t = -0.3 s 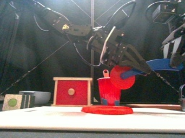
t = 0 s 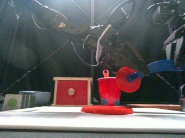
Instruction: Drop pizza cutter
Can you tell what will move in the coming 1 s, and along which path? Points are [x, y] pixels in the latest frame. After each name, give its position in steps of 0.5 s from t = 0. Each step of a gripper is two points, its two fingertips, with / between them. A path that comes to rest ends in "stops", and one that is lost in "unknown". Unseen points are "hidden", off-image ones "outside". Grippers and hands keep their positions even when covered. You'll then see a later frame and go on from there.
pizza cutter with red wheel and blue handle: [151, 74] [156, 72] [166, 80]
left gripper: [148, 75]/[142, 77] [147, 41]/[139, 53] [111, 46]/[110, 56]
right gripper: [177, 68]/[169, 63] [183, 58]/[177, 55] [184, 56]/[182, 56]

